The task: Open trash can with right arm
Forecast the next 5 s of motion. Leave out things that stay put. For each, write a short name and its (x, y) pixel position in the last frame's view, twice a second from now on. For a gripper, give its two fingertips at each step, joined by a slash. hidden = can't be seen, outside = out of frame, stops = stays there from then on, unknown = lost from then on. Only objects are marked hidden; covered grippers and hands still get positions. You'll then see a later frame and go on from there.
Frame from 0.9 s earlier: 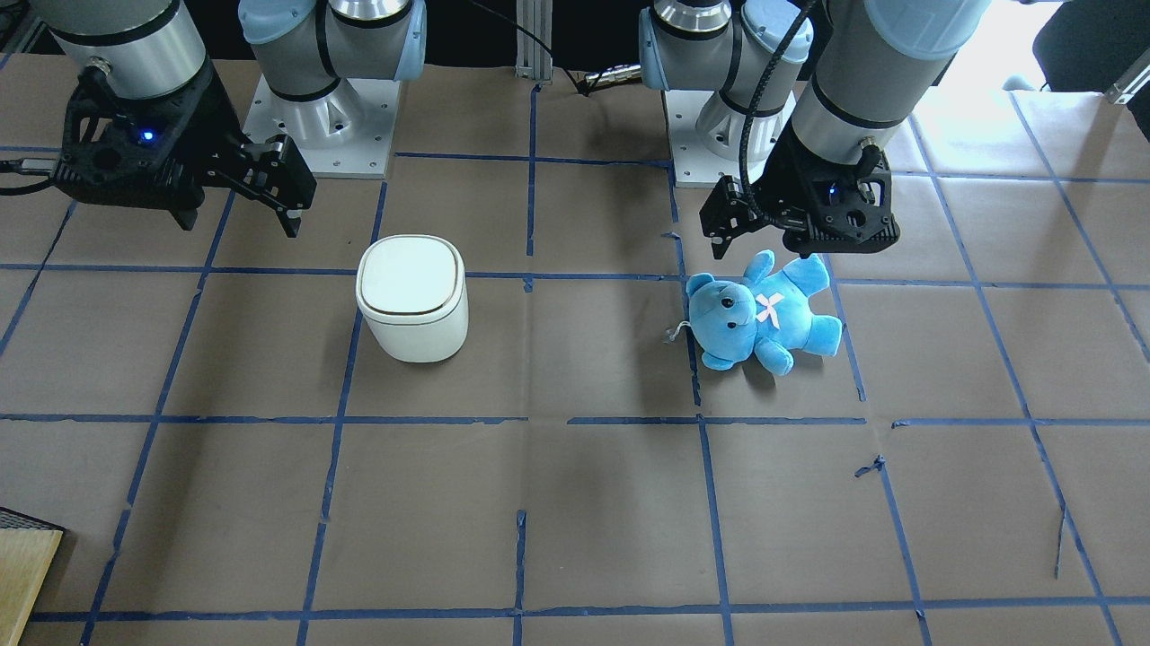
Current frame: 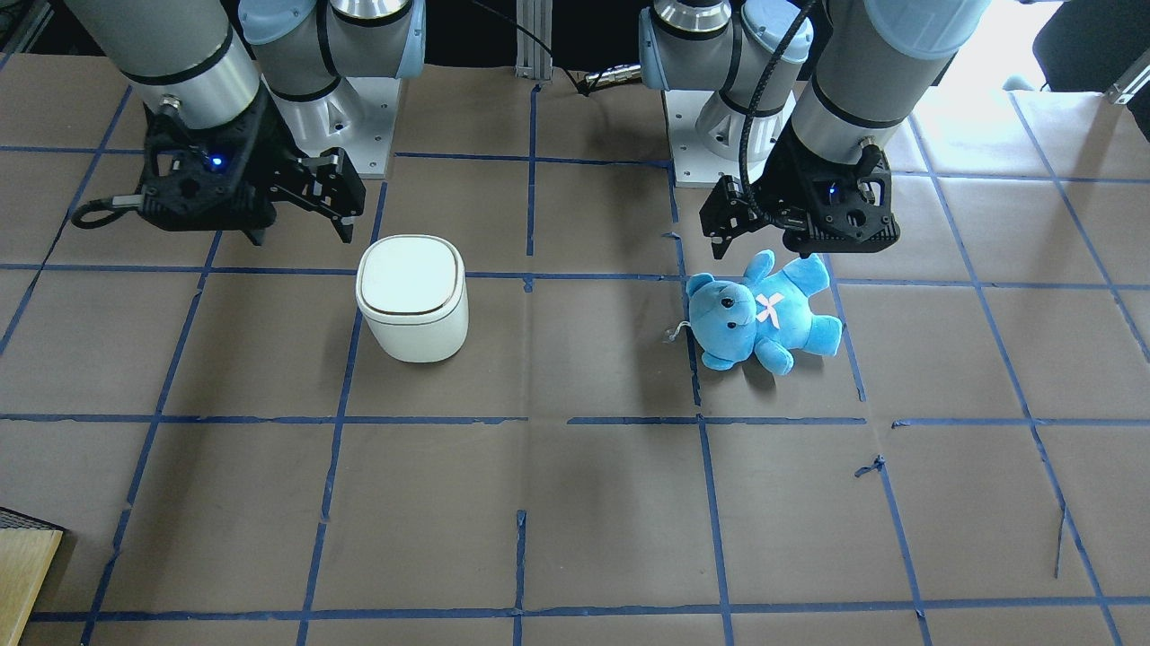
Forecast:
robot's right gripper: (347, 234)/(260, 235) (391, 244)/(356, 245) (404, 263)/(404, 263) (405, 280)/(405, 280) (404, 280)/(403, 280) (408, 280)/(407, 280) (408, 280)/(407, 280) (406, 278)/(405, 278) (402, 236)/(368, 237) (377, 195)/(290, 196) (325, 194)/(231, 191)

